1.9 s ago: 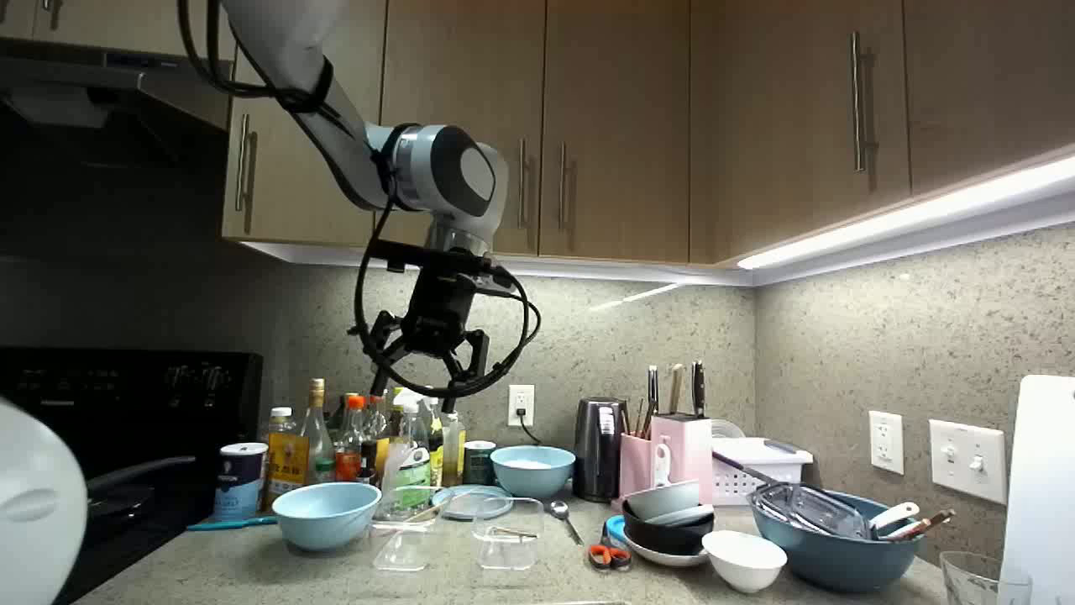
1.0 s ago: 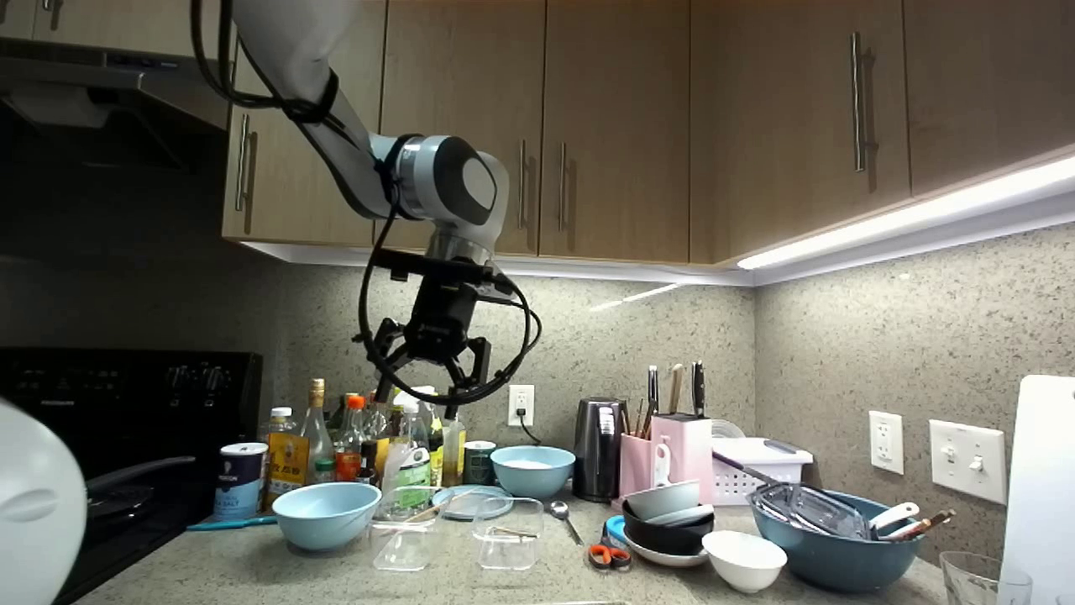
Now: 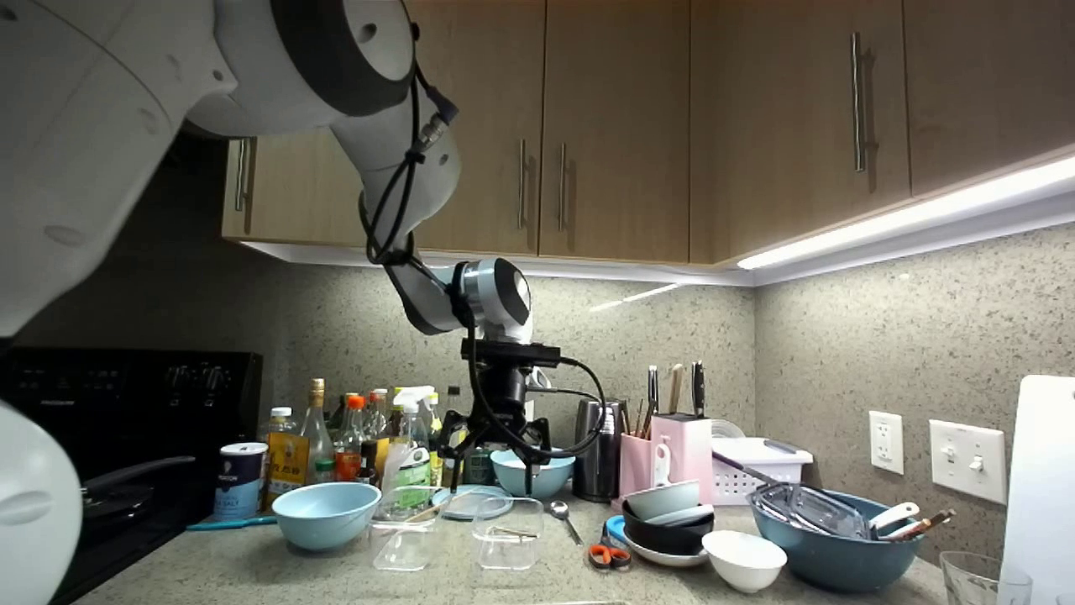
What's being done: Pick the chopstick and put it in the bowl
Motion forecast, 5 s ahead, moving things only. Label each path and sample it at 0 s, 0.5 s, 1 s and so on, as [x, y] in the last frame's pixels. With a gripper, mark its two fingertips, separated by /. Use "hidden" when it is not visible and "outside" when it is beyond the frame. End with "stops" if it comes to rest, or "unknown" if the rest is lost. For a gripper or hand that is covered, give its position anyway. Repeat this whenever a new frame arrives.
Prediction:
gripper: [527, 496]/[459, 493] [540, 500]/[473, 498] [504, 525]/[444, 523] [503, 547]/[449, 552] [508, 501]/[457, 513] [542, 512]/[489, 521] [563, 541]/[513, 544] [559, 537]/[526, 540] [554, 532]/[542, 534] [542, 525]/[517, 527] [538, 527]/[497, 529]

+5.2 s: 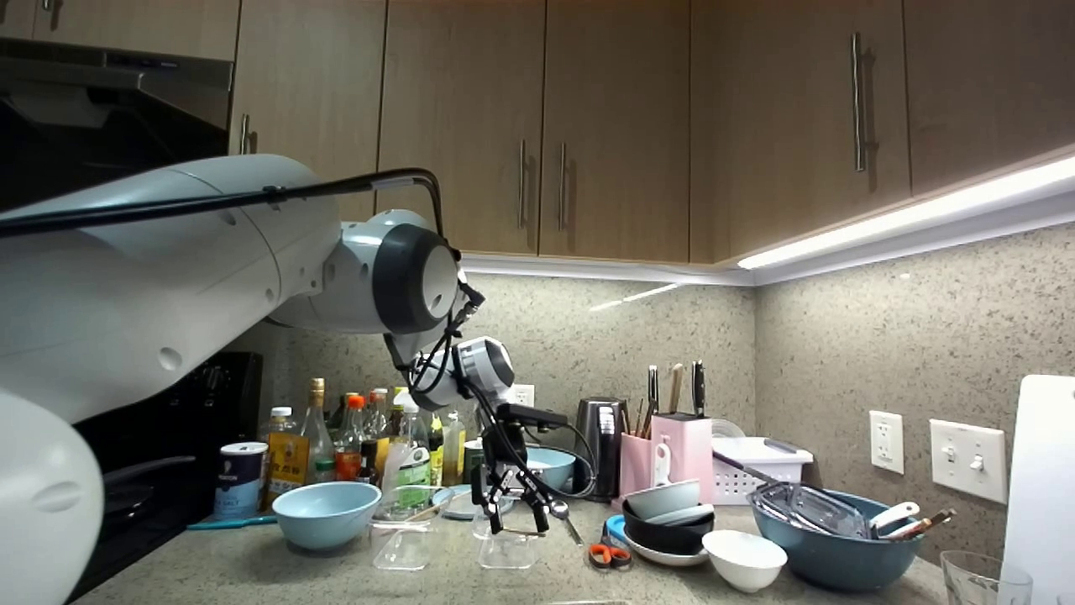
thin chopstick: [519, 533] [508, 529] [496, 525] [488, 514] [467, 478] [423, 448] [388, 459] [355, 473] [330, 490] [321, 505] [320, 514]
clear plastic container: [507, 533] [497, 531] [487, 530] stops
gripper: [543, 531]/[501, 532] [542, 546]/[512, 546] [532, 551]/[525, 551] [531, 539]/[527, 539] [510, 492]/[505, 492] [436, 451]/[431, 452] [411, 457]/[406, 458] [364, 468]/[358, 468] [316, 486]/[310, 487] [319, 490]/[307, 492] [339, 485]/[296, 491]

